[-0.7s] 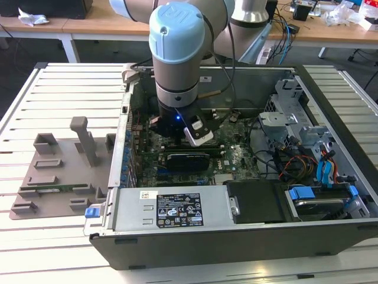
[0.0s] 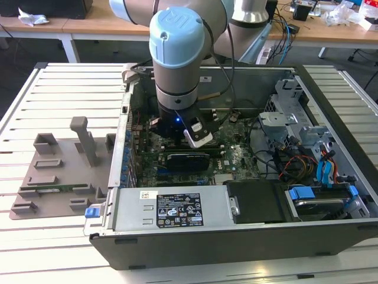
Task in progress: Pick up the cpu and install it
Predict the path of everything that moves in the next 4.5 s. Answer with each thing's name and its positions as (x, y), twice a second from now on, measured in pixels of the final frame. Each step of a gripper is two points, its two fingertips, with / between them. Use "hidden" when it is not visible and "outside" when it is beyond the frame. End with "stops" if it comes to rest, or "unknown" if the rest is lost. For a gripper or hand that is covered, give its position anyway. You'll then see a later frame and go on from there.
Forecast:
gripper: (179, 148)/(178, 148) (179, 146)/(178, 146) (181, 145)/(181, 145) (185, 144)/(185, 144) (186, 143)/(186, 143) (188, 142)/(188, 142) (192, 139)/(192, 139) (195, 136)/(194, 136) (197, 133)/(196, 133) (197, 127)/(197, 127)

